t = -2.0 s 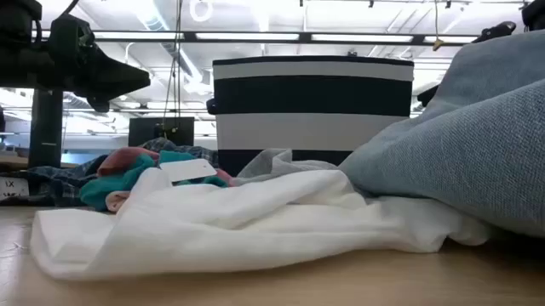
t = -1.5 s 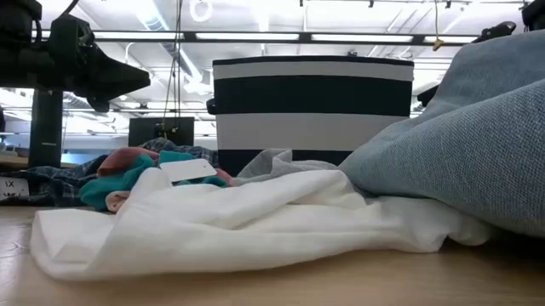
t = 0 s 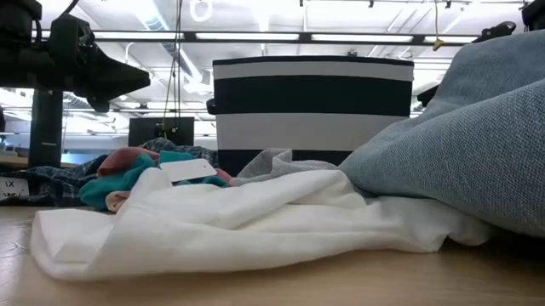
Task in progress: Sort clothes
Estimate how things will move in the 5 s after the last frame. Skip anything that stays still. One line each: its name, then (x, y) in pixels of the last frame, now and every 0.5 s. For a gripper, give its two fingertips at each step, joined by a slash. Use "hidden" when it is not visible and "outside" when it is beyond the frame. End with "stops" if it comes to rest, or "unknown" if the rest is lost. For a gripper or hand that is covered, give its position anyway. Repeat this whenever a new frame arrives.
robot's right gripper: (416, 99)/(421, 104) (416, 99)/(421, 104) (416, 99)/(421, 104) (416, 99)/(421, 104) (415, 96)/(420, 102) (417, 65)/(420, 73) (436, 1)/(436, 15) (490, 60)/(492, 65) (489, 115)/(497, 120) (482, 171)/(491, 170) (487, 196)/(489, 196)

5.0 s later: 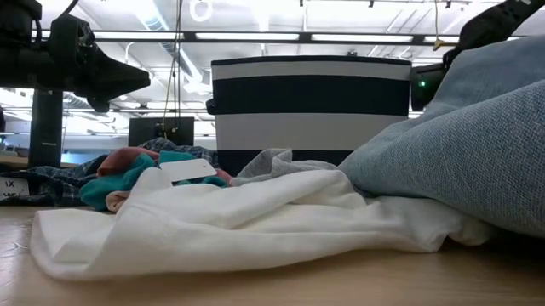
black garment: hidden hidden hidden (385, 14) (329, 46) hidden hidden hidden hidden hidden hidden
robot's right gripper: (487, 196)/(489, 196) (492, 130)/(492, 130) (455, 24)/(455, 24) outside (330, 31)/(330, 31) (312, 119)/(312, 119) (297, 167)/(298, 167) (291, 160)/(296, 162) (307, 84)/(317, 88) (344, 4)/(357, 14) outside

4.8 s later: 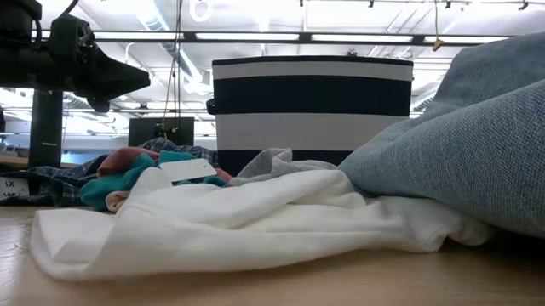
light blue jeans: (473, 140) (473, 140) (473, 140) (473, 140) (473, 140) (470, 162) (471, 136) (472, 111) (451, 96) (424, 84) (399, 65)
white garment: (243, 225) (243, 225) (243, 225) (243, 225) (243, 225) (243, 225) (235, 230) (227, 234) stops
robot's right gripper: outside outside outside outside/(520, 14) (539, 30)/(514, 59) outside/(543, 184) (538, 126)/(538, 128) outside outside outside outside

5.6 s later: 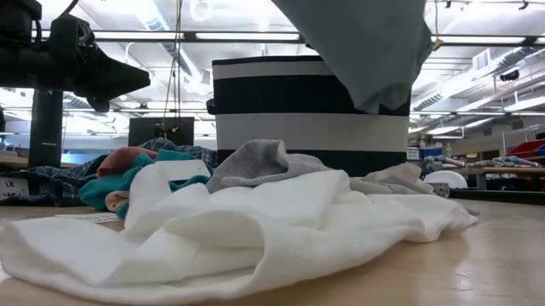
light blue jeans: (368, 41) (393, 23) (404, 19) (370, 20) (311, 28) (317, 45) (330, 65) hidden hidden hidden hidden
robot's right gripper: outside outside outside outside outside (343, 0)/(345, 2) (303, 70)/(306, 71) (282, 153)/(285, 154) (280, 161)/(286, 162) (289, 87)/(304, 94) (312, 9)/(326, 21)

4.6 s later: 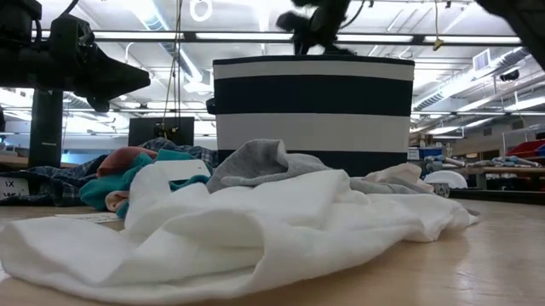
pale pink garment: (395, 182) (395, 182) (395, 182) (395, 182) (395, 182) (395, 182) (395, 182) (395, 182) (395, 182) (397, 185) (400, 169)
robot's left gripper: (149, 82)/(148, 76) (149, 82)/(148, 76) (149, 82)/(148, 76) (149, 82)/(148, 76) (149, 82)/(148, 76) (149, 78)/(147, 70) (145, 60)/(142, 50) (136, 38)/(132, 25) (149, 7)/outside (139, 5)/outside (137, 22)/(135, 9)
robot's right gripper: (295, 74)/(310, 82) outside/(329, 6) outside outside (398, 31)/(399, 55) (371, 87)/(380, 102) (355, 109)/(368, 120) (370, 129)/(381, 137) (374, 167)/(386, 171) (386, 206)/(396, 205) (390, 168)/(390, 169)

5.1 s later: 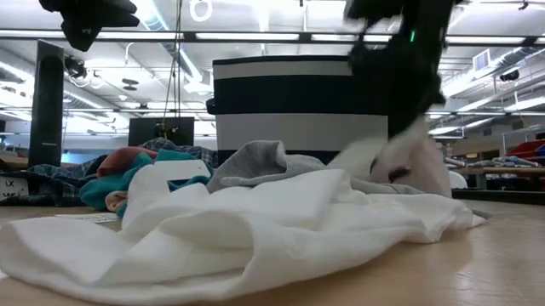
pale pink garment: (400, 165) (361, 87) (301, 15) (301, 41) hidden hidden hidden hidden hidden hidden hidden
robot's left gripper: (138, 22)/(136, 10) (139, 32)/(137, 23) (134, 30)/(132, 22) (130, 29)/(127, 21) (126, 30)/(122, 22) (125, 31)/(122, 23) (129, 27)/(127, 19) (125, 23)/(120, 13) (117, 16)/(109, 5) stops
robot's right gripper: (394, 143)/(395, 143) (350, 5)/(350, 6) outside outside (281, 101)/(283, 102) (277, 147)/(290, 151) (289, 73)/(303, 81) outside/(328, 2) outside (335, 69)/(346, 81) (349, 167)/(360, 173)

